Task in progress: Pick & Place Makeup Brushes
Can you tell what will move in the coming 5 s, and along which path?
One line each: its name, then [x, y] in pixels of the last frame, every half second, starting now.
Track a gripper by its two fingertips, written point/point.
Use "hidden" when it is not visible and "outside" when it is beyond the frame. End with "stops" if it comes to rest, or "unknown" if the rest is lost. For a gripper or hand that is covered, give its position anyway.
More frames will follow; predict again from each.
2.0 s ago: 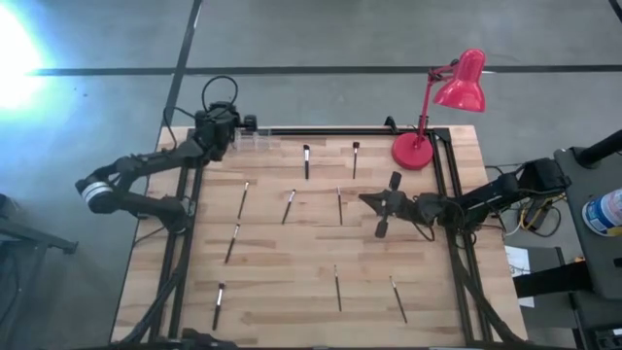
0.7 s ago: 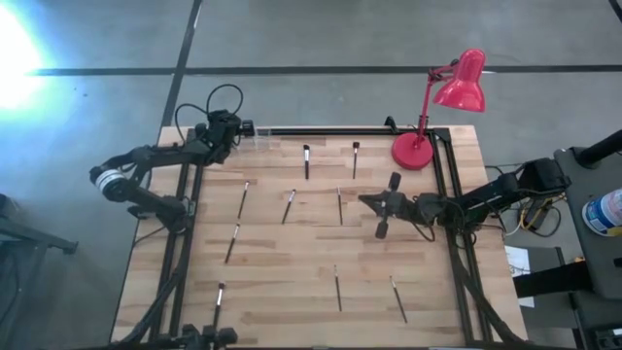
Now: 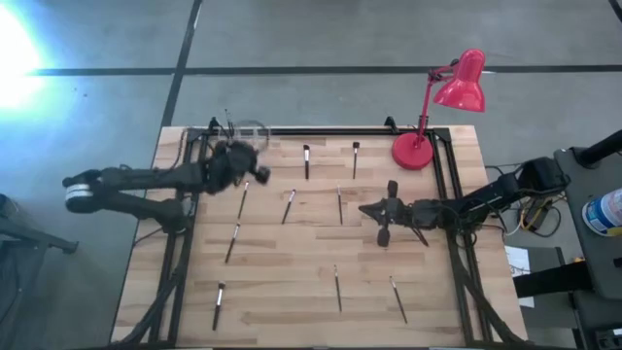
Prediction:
pale-tipped makeup brush: [243, 200] hidden [243, 200] [243, 200] [243, 200] [245, 194] [247, 191] stops
robot's left gripper: [258, 151]/[258, 152] [255, 201]/[255, 201] [245, 184]/[245, 184] [243, 182]/[248, 184] [247, 184]/[250, 185] [252, 182]/[252, 182] [251, 162]/[251, 162] [258, 178]/[260, 179] [264, 172]/[269, 175] [262, 173]/[266, 176] [261, 174]/[262, 174]

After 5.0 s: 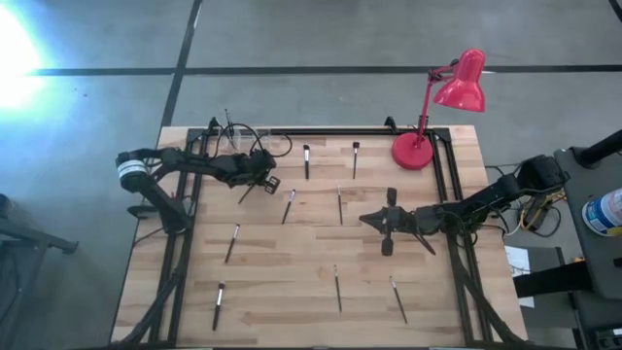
pale-tipped makeup brush: [250, 189] [239, 169] [228, 149] [219, 133] hidden hidden hidden hidden hidden [226, 131] [226, 131]
robot's left gripper: [261, 174]/[262, 174] [263, 162]/[263, 162] [247, 135]/[247, 135] [219, 114]/[219, 114] [222, 105]/[222, 105] [222, 100]/[222, 100] [226, 105]/[226, 105] [221, 110]/[224, 109] [243, 125]/[244, 125] [271, 186]/[271, 186] [277, 205]/[277, 205]

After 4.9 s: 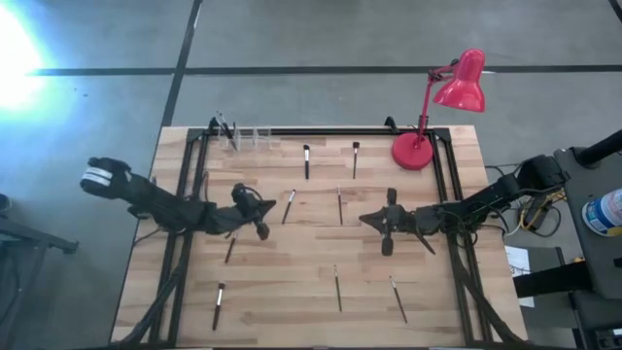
slim fine-tipped makeup brush: [340, 206] [340, 206] [340, 206] [340, 206] [345, 206] [345, 204] [340, 201] [335, 206] [332, 217] [328, 227] [322, 221]
robot's left gripper: [276, 202]/[276, 202] [289, 212]/[289, 212] [289, 214]/[289, 214] [287, 213]/[287, 213] [286, 213]/[286, 213] [286, 215]/[286, 215] [293, 220]/[293, 220] [310, 221]/[311, 225] [323, 224]/[323, 231] stops
robot's right gripper: [359, 218]/[359, 218] [361, 213]/[361, 213] [344, 202]/[348, 198] [337, 192]/[343, 188] [336, 190]/[339, 188] [338, 191]/[338, 191] [335, 193]/[335, 193] [333, 207]/[333, 206] [323, 220]/[323, 220] stops

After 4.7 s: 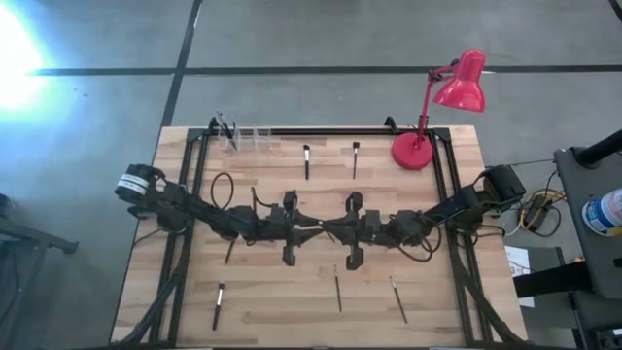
slim fine-tipped makeup brush: [327, 231] [318, 214] [310, 196] [293, 165] hidden [240, 125] [242, 128] stops
robot's left gripper: [324, 221]/[324, 228] [326, 223]/[325, 228] [321, 208]/[321, 208] [285, 144]/[285, 144] [245, 108]/[245, 108] [242, 113]/[243, 113] [243, 120]/[243, 120] [241, 124]/[243, 124] [237, 120]/[240, 120] [264, 161]/[264, 161] [272, 200]/[272, 200]
robot's right gripper: [322, 223]/[322, 223] [322, 224]/[322, 224] [321, 216]/[322, 211] [322, 200]/[323, 198] [323, 185]/[323, 185] [321, 176]/[321, 176] [320, 177]/[320, 177] [320, 179]/[320, 179] [321, 183]/[321, 183] [332, 190]/[332, 189] [341, 200]/[341, 200]

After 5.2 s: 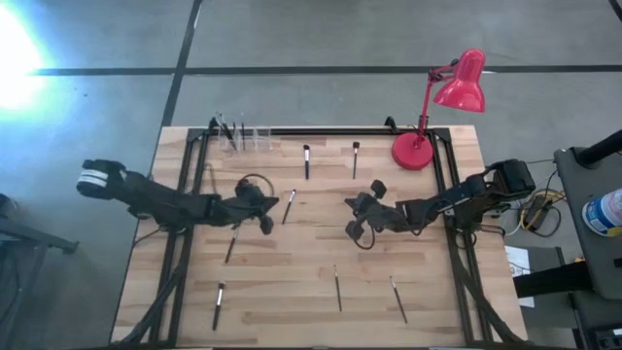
dark-tipped makeup brush: [289, 206] [289, 206] [288, 206] [287, 207] [287, 207] [281, 198] [275, 189] [264, 166] [251, 140] [244, 123] [244, 122]
robot's left gripper: [278, 199]/[279, 199] [294, 191]/[297, 194] [291, 187]/[295, 191] [293, 189]/[297, 193] [291, 190]/[294, 193] [291, 190]/[294, 193] [292, 180]/[292, 180] [272, 150]/[272, 150] [246, 121]/[247, 121] [247, 110]/[247, 110] [246, 104]/[246, 104]

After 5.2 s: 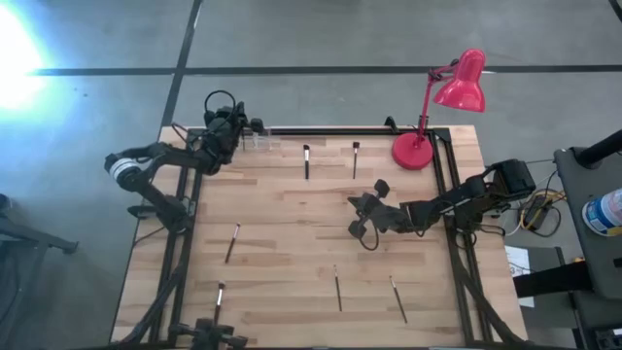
black and silver makeup brush: [232, 243] [232, 243] [232, 243] [232, 243] [232, 243] [232, 243] [232, 243] [232, 243] [232, 243] [231, 243] [264, 231]
robot's left gripper: [242, 104]/[242, 104] [244, 108]/[244, 108] [244, 110]/[244, 110] [243, 114]/[245, 114] [247, 116]/[249, 117] [255, 164]/[255, 164] [250, 213]/[250, 213] [236, 226]/[240, 229] [236, 223]/[240, 226] [242, 227]/[244, 228] [275, 217]/[275, 217]

